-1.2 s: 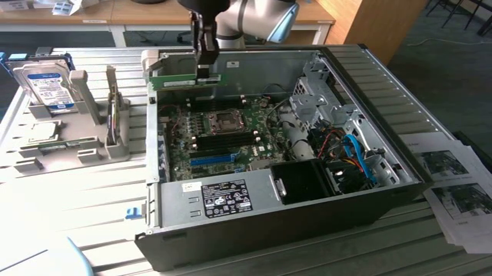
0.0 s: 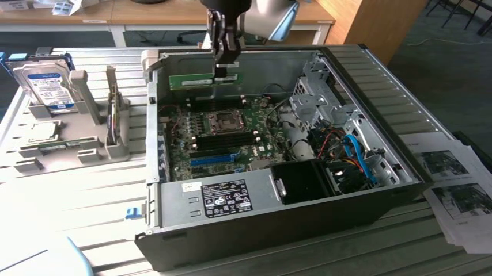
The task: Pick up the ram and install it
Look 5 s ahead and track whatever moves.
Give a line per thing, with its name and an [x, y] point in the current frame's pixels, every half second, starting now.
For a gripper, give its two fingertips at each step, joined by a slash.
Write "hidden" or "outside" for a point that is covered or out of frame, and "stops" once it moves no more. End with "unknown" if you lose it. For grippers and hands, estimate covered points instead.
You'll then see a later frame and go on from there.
green RAM stick: [206, 81] [211, 80] [215, 80] [220, 80] [225, 80] [227, 80] stops
black robot gripper: [221, 77]/[221, 75] [225, 77]/[225, 75] [230, 77]/[230, 74] [235, 76]/[234, 74] [239, 76]/[239, 74] [241, 77]/[241, 74] stops

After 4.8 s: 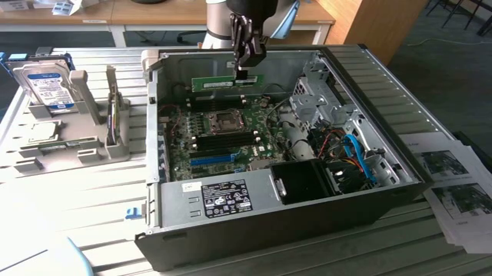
green RAM stick: [228, 83] [227, 84] [227, 85] [227, 86] [227, 87] [227, 89] [227, 91] [227, 93] [227, 95] [226, 97] [226, 99]
black robot gripper: [242, 80]/[241, 77] [242, 81]/[241, 79] [242, 82]/[241, 80] [242, 83]/[241, 81] [241, 84]/[241, 82] [241, 86]/[240, 84] [241, 88]/[240, 85] [241, 90]/[240, 87] [240, 92]/[240, 90] [240, 94]/[239, 92] [240, 96]/[239, 94]

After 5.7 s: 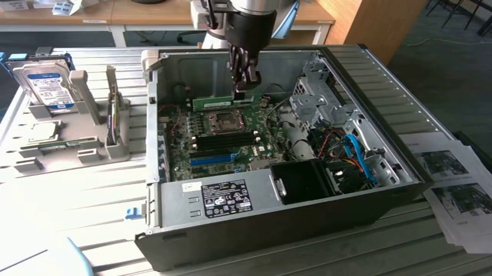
green RAM stick: [226, 102] [226, 104] [226, 106] [226, 108] [226, 110] [225, 112] [225, 114] [224, 116] [224, 118] stops
black robot gripper: [240, 100]/[239, 97] [239, 102]/[239, 99] [239, 104]/[238, 101] [239, 106]/[238, 103] [238, 108]/[238, 106] [238, 110]/[237, 108] [238, 112]/[237, 110] [238, 114]/[237, 111] [237, 115]/[237, 113] stops

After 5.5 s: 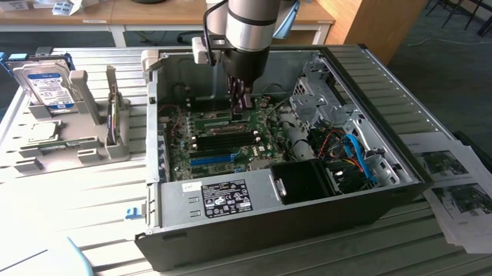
green RAM stick: [224, 122] [224, 124] [224, 125] [224, 126] [224, 127] [224, 128] [224, 129] stops

